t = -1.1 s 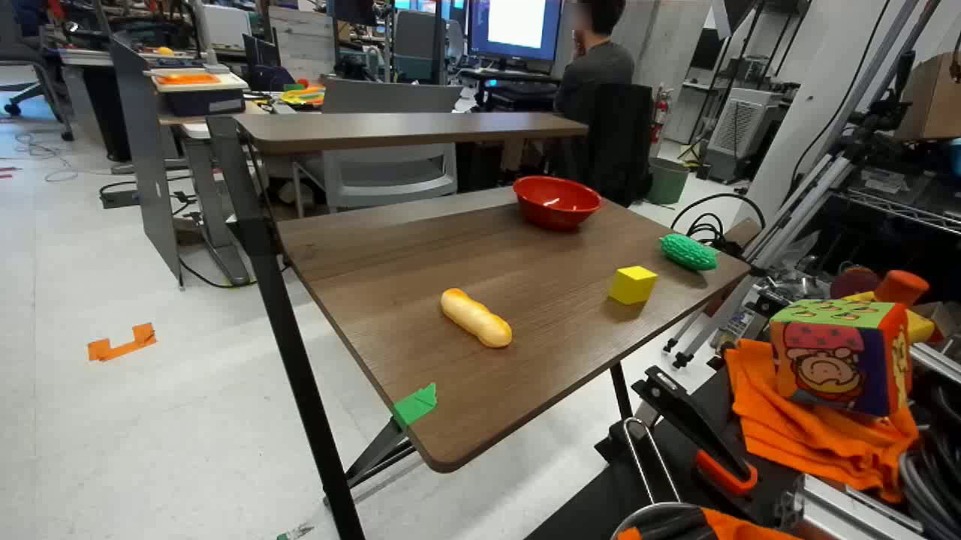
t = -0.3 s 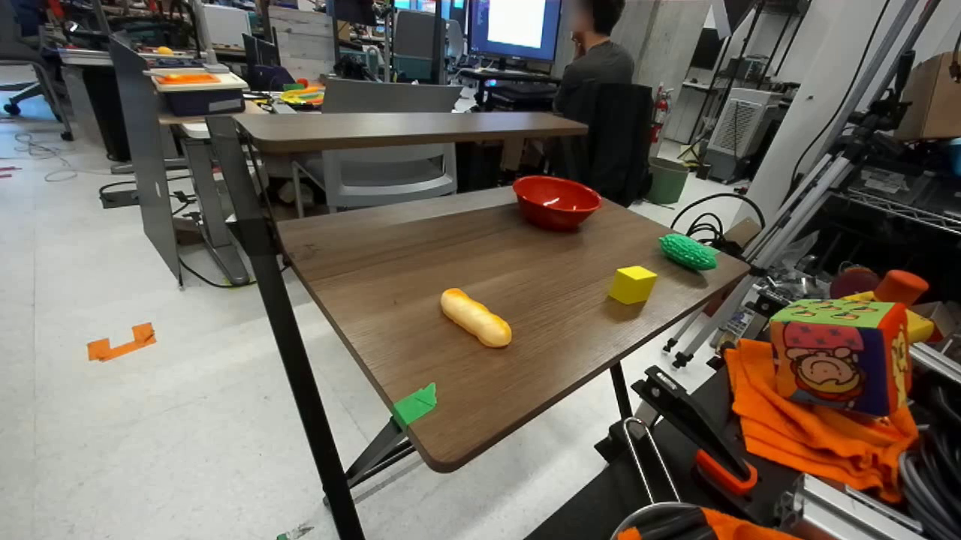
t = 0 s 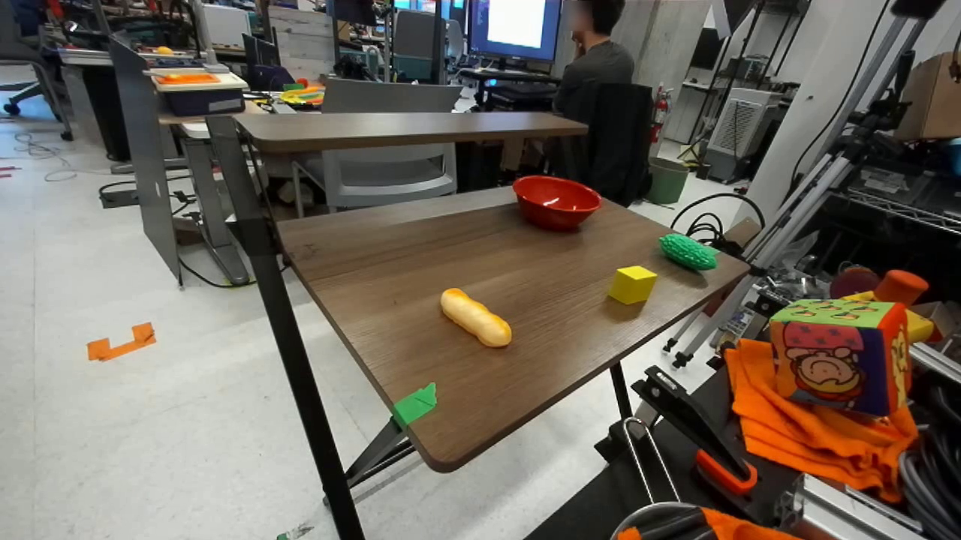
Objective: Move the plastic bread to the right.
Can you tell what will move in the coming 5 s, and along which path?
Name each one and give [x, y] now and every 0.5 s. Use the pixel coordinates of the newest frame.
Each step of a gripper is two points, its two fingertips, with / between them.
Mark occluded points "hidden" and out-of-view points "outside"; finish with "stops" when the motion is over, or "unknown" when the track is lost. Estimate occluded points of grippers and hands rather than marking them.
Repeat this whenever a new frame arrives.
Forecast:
plastic bread loaf: [476, 318] [476, 318] [476, 318] [476, 318] [476, 317] [476, 315] [472, 299] [456, 246] [458, 225] [474, 235] [486, 251]
gripper: [913, 13]/outside [716, 113]/[638, 117] [599, 201]/[529, 227] [523, 260]/[455, 292] [515, 281]/[451, 320] [510, 315]/[467, 350] [495, 311]/[472, 331] [464, 240]/[439, 256] [478, 228]/[454, 243] [492, 238]/[470, 252] [505, 251]/[484, 266]

